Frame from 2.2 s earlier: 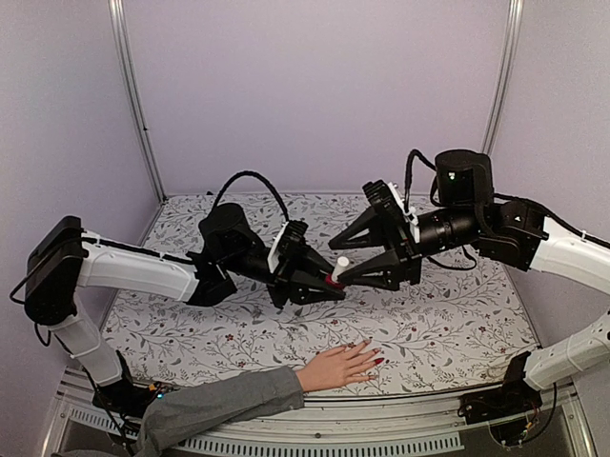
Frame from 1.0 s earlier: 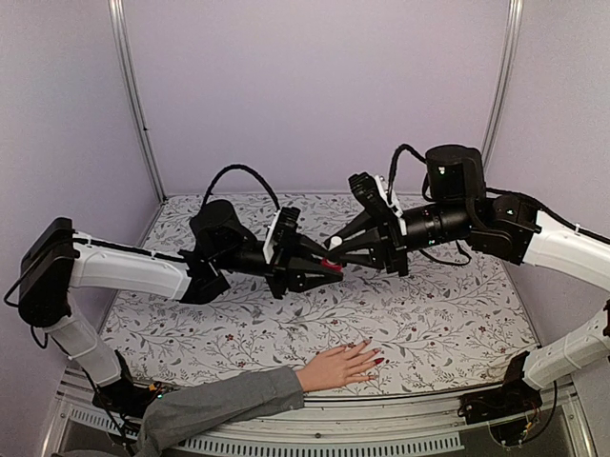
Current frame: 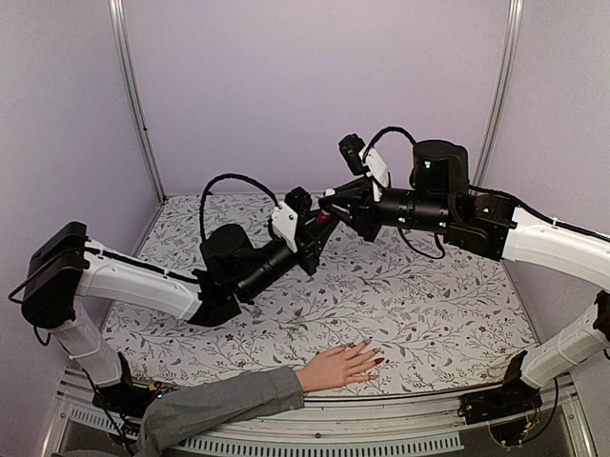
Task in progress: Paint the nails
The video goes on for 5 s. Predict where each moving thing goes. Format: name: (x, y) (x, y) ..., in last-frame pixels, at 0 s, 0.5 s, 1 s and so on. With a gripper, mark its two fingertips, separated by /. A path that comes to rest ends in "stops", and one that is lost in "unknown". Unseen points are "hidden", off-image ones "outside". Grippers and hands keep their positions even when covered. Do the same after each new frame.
red nail polish bottle with white cap: (325, 208) (324, 203) (322, 212) (331, 254) (332, 268) (331, 265) (328, 243) (323, 214) (322, 207) (323, 213) (324, 230)
robot's left gripper: (331, 212)/(338, 218) (326, 207)/(334, 212) (326, 211)/(332, 218) (343, 260)/(340, 270) (344, 280)/(339, 289) (344, 279)/(338, 288) (339, 255)/(337, 265) (335, 212)/(340, 220) (327, 205)/(334, 210) (330, 216)/(337, 222) (332, 234)/(333, 243)
robot's right gripper: (320, 203)/(323, 199) (318, 199)/(323, 195) (321, 226)/(334, 203) (332, 263)/(329, 235) (332, 272)/(326, 252) (328, 270)/(325, 263) (320, 247)/(319, 240) (316, 207)/(318, 202) (316, 200)/(319, 196) (310, 222)/(321, 207) (321, 251)/(327, 222)

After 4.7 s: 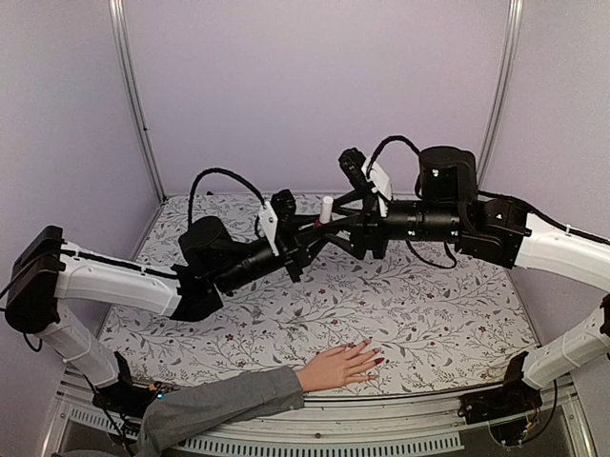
red nail polish bottle with white cap: (324, 215) (327, 246) (330, 263) (328, 254) (324, 237) (323, 220) (327, 209) (330, 218) (333, 232) (335, 236) (340, 226)
robot's left gripper: (331, 219)/(336, 226) (339, 259)/(337, 269) (342, 272)/(338, 282) (343, 269)/(339, 278) (335, 246)/(335, 256) (333, 224)/(337, 232) (334, 210)/(341, 216) (340, 216)/(346, 224) (341, 240)/(342, 249) (341, 245)/(342, 254) (339, 233)/(341, 250)
robot's right gripper: (316, 231)/(329, 208) (326, 262)/(325, 232) (328, 270)/(324, 253) (326, 261)/(324, 253) (318, 239)/(318, 232) (317, 218)/(319, 212) (322, 203)/(325, 198) (319, 214)/(326, 205) (326, 234)/(334, 210) (329, 233)/(331, 225) (328, 230)/(330, 224)

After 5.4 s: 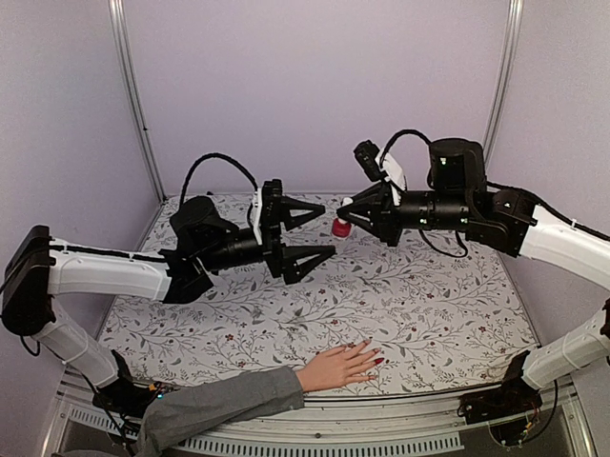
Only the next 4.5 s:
red nail polish bottle with white cap: (343, 219) (352, 233) (343, 253) (336, 268) (333, 272) (331, 275) stops
robot's left gripper: (323, 209)/(333, 249) (291, 200)/(311, 231) (282, 201)/(304, 230) (281, 202)/(304, 230) (280, 201)/(303, 229) (280, 201)/(303, 228) (280, 201)/(303, 228) (270, 186)/(295, 202) (224, 197)/(255, 197) (212, 239)/(243, 235)
robot's right gripper: (340, 211)/(343, 206) (355, 220)/(359, 218) (341, 244)/(344, 242) (333, 259)/(336, 256) (329, 263)/(332, 261) (328, 269)/(331, 266) (325, 276)/(333, 267) (325, 250)/(351, 227) (401, 196)/(428, 188) (414, 243)/(438, 240)

